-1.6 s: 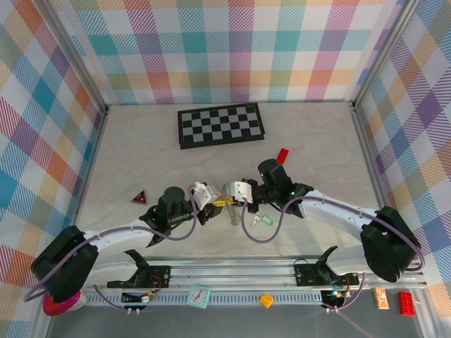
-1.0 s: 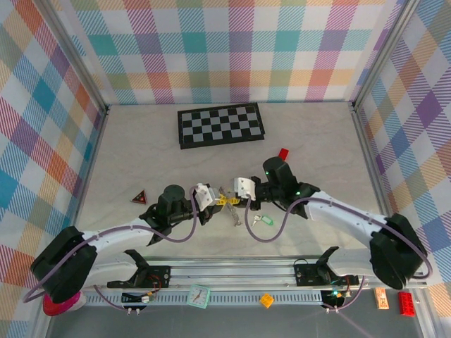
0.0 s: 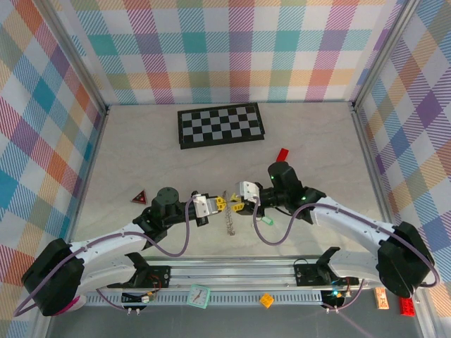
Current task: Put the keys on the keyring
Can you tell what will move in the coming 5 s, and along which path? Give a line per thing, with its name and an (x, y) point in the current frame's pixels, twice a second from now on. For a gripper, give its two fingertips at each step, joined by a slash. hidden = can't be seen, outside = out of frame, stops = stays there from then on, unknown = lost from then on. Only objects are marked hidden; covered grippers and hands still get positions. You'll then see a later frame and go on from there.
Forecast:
large metal keyring with small rings: (229, 213) (228, 199) (226, 190) (223, 196) (219, 202) (216, 208) stops
robot's left gripper: (226, 203)/(226, 203) (225, 196)/(225, 196) (223, 185)/(223, 185) (222, 188)/(222, 188) (218, 197)/(218, 197) (218, 202)/(218, 202) (220, 204)/(220, 204) (221, 204)/(221, 204) (220, 205)/(220, 205) (208, 203)/(217, 185) (188, 165)/(201, 172)
robot's right gripper: (231, 208)/(231, 202) (234, 206)/(234, 201) (223, 211)/(223, 206) (218, 197)/(219, 192) (222, 211)/(223, 206) (222, 207)/(223, 203) (218, 205)/(220, 199) (218, 204)/(218, 202) (216, 206)/(217, 203) (216, 206)/(216, 206) (218, 202)/(218, 202)

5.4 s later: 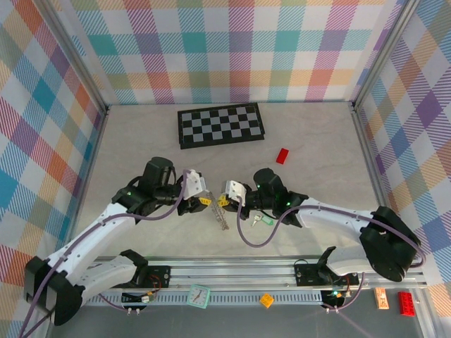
large metal keyring with small rings: (217, 210) (218, 211) (220, 213) (222, 210) (224, 208) (226, 208) (226, 209) stops
robot's left gripper: (208, 191)/(210, 201) (217, 198)/(217, 204) (217, 205)/(217, 205) (221, 203)/(221, 203) (222, 195)/(222, 195) (224, 197)/(224, 197) (223, 194)/(224, 199) (220, 194)/(221, 200) (222, 202)/(222, 202) stops
robot's right gripper: (219, 203)/(219, 203) (220, 206)/(220, 206) (220, 206)/(220, 206) (233, 203)/(234, 197) (228, 201)/(229, 194) (226, 200)/(226, 194) (225, 197)/(225, 197) (224, 200)/(224, 200) (223, 202)/(223, 202) (233, 208)/(233, 203) (231, 204)/(232, 199)

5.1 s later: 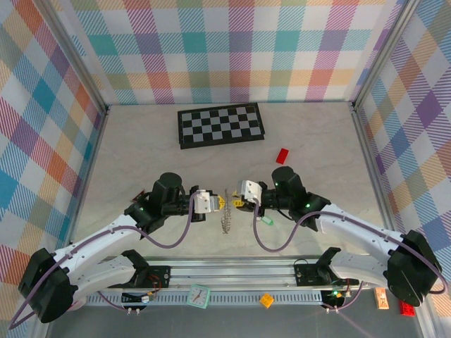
robot's right gripper: (233, 201)/(233, 196) (255, 201)/(261, 199) (261, 214)/(270, 212) (257, 215)/(265, 213) (259, 215)/(264, 214) (259, 216)/(263, 215) (262, 215)/(262, 215) stops

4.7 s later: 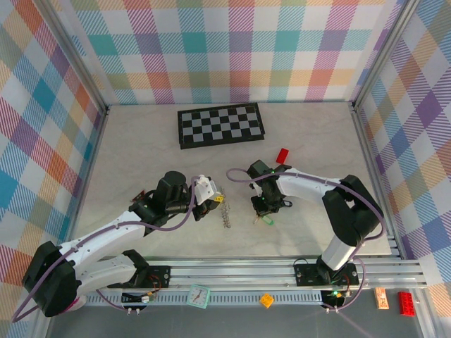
key with green tag: (264, 220) (264, 220) (263, 218) (258, 208) (247, 199) (233, 199) stops
robot's right gripper: (262, 213)/(263, 213) (262, 214)/(264, 213) (263, 215)/(264, 214) (259, 202)/(259, 202) (245, 195)/(245, 195) (232, 196)/(232, 195) (228, 195)/(228, 195) (228, 193)/(228, 193) (229, 191)/(229, 191) (229, 193)/(233, 188) (237, 198)/(240, 188)

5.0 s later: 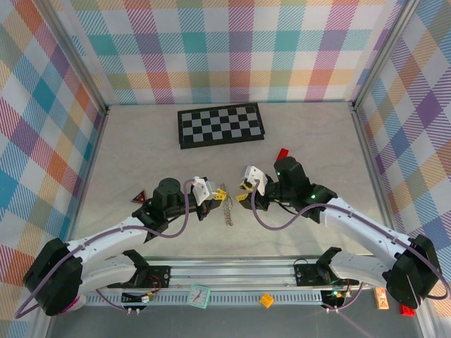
large metal keyring with small rings: (227, 204) (230, 204) (230, 204) (227, 204) (221, 204) (227, 207) (231, 210) (230, 209) (230, 209) (233, 211) (236, 213)
key with green tag: (230, 199) (232, 199) (232, 199) (231, 199) (227, 201) (232, 203) (234, 204) (234, 205) (233, 205) (235, 206) (236, 208)
robot's left gripper: (226, 195)/(226, 195) (227, 194)/(227, 194) (228, 195)/(228, 195) (228, 194)/(228, 194) (228, 195)/(228, 195) (229, 196)/(229, 196) (232, 201)/(232, 201) stops
robot's right gripper: (237, 198)/(240, 188) (234, 203)/(236, 193) (233, 202)/(234, 195) (233, 199)/(234, 198) (232, 203)/(232, 203) (240, 202)/(241, 195) (235, 201)/(236, 196) (235, 202)/(235, 200) (235, 202)/(235, 202) (236, 202)/(236, 202) (241, 206)/(242, 197)

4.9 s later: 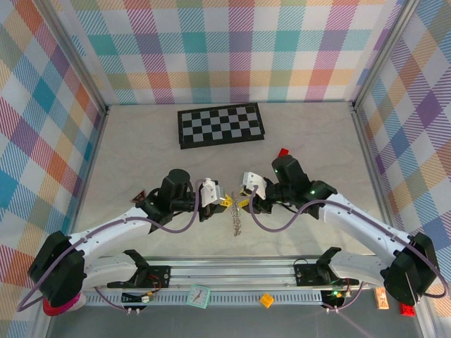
large metal keyring with small rings: (236, 213) (234, 212) (232, 211) (229, 209) (226, 207) (238, 207) (238, 212) stops
robot's right gripper: (239, 204)/(240, 195) (239, 208)/(241, 200) (240, 210)/(241, 202) (238, 205)/(239, 199) (236, 203)/(236, 203) (238, 206)/(239, 199) (239, 205)/(240, 198) (235, 202)/(235, 200) (235, 202)/(235, 202) (233, 203)/(233, 203) (237, 205)/(238, 197)

